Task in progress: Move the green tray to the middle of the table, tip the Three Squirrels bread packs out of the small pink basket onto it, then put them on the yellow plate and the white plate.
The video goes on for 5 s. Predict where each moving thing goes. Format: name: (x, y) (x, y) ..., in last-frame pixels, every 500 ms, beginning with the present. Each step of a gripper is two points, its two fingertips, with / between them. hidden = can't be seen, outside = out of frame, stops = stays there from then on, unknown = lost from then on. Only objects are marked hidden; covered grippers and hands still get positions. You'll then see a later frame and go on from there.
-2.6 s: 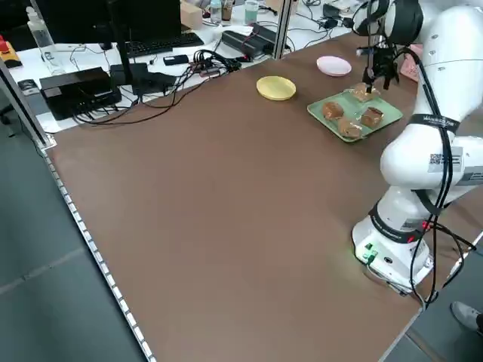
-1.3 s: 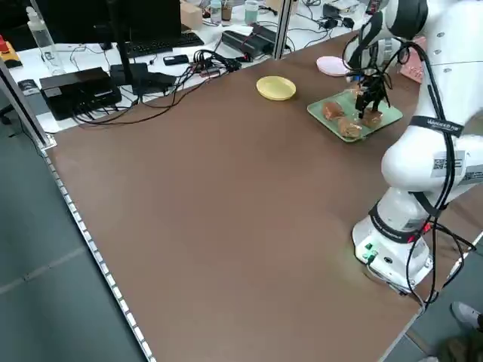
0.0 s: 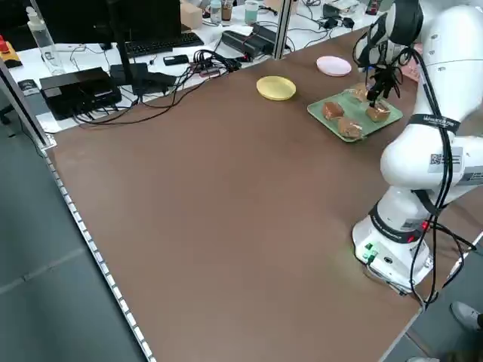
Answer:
robot's left gripper: (384, 98)/(371, 107) (387, 100)/(375, 109) (388, 96)/(376, 105) (367, 76)/(355, 85) (305, 59)/(290, 67) (264, 44)/(248, 50) (257, 38)/(237, 42) (279, 56)/(258, 61) (300, 77)/(281, 83) (345, 88)/(327, 92) (343, 102)/(325, 105)
robot's right gripper: outside outside outside outside outside outside (410, 3)/(403, 7) (390, 32)/(381, 36) (378, 64)/(368, 67) (370, 86)/(358, 89) (368, 89)/(358, 92)

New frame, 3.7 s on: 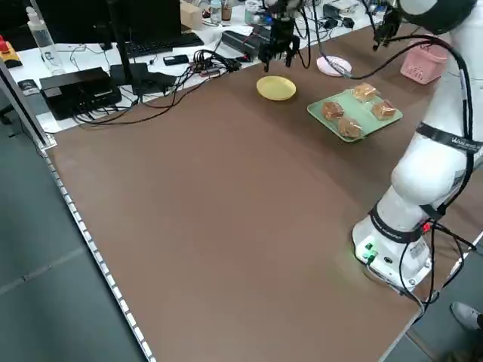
wrapped bread pack: (332, 110) (332, 110) (332, 110) (332, 110) (331, 110) (330, 109) (329, 108) (328, 106) (322, 101) (296, 81) (286, 78)
wrapped bread pack: (364, 92) (365, 92) (365, 92) (366, 92) hidden hidden hidden hidden hidden (336, 63) (336, 63)
robot's left gripper: (286, 67)/(266, 72) (321, 77)/(303, 83) (345, 95)/(328, 99) (341, 103)/(324, 107) (335, 102)/(318, 106) (334, 101)/(317, 105) (336, 103)/(319, 107) (335, 111)/(319, 115) (326, 105)/(315, 108) (297, 84)/(289, 87) (275, 75)/(268, 77)
robot's right gripper: (385, 46)/(376, 50) (374, 74)/(363, 77) (369, 87)/(358, 90) (366, 89)/(358, 91) (363, 83)/(358, 84) (360, 62)/(355, 62) (352, 50)/(346, 50) (342, 54)/(338, 55) (342, 58)/(336, 59) (346, 50)/(336, 51) (368, 40)/(357, 42)

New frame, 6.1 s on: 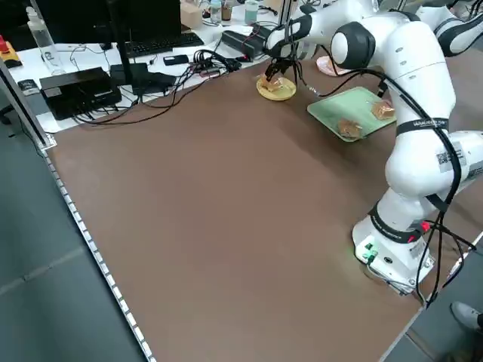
wrapped bread pack: (349, 128) (349, 128) (349, 128) (349, 128) (349, 128) (349, 128) (349, 128) (349, 128) (329, 102) (311, 86) (294, 77)
wrapped bread pack: (383, 110) (384, 111) (385, 112) (383, 108) (379, 100) hidden hidden hidden hidden hidden hidden
robot's left gripper: (280, 74)/(267, 81) (294, 74)/(281, 81) (335, 86)/(319, 90) (360, 110)/(341, 109) (360, 120)/(341, 119) (362, 126)/(342, 124) (357, 130)/(337, 128) (355, 131)/(337, 130) (336, 117)/(327, 117) (304, 72)/(296, 73) (277, 68)/(271, 71)
robot's right gripper: (392, 92)/(380, 96) (388, 100)/(377, 104) (389, 105)/(377, 109) (386, 107)/(378, 109) (377, 95)/(372, 96) (367, 64)/(362, 64) (359, 36)/(355, 36) (344, 42)/(341, 43) (340, 45)/(337, 46) (339, 48)/(337, 50) (338, 48)/(335, 50)

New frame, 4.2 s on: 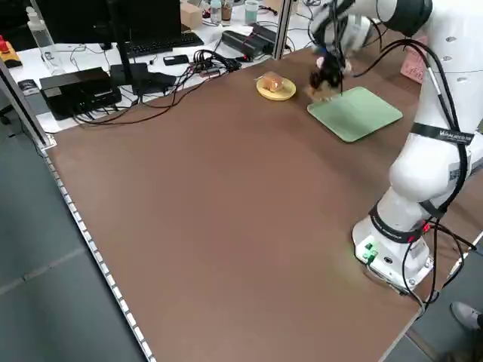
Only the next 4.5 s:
wrapped bread pack: (321, 91) (304, 82) (288, 73) (278, 69) (278, 73) stops
robot's left gripper: (323, 97)/(314, 96) (291, 69)/(284, 71) (277, 66)/(270, 68) (275, 69)/(269, 71) (279, 74)/(272, 77) (281, 73)/(269, 78) (279, 70)/(267, 76) (280, 60)/(267, 66) (283, 45)/(270, 51) (286, 35)/(269, 37)
robot's right gripper: (339, 46)/(337, 48) (338, 49)/(336, 50) (338, 47)/(335, 50) (341, 47)/(335, 52) (343, 49)/(337, 54) (347, 48)/(341, 53) (356, 36)/(350, 41) outside outside outside

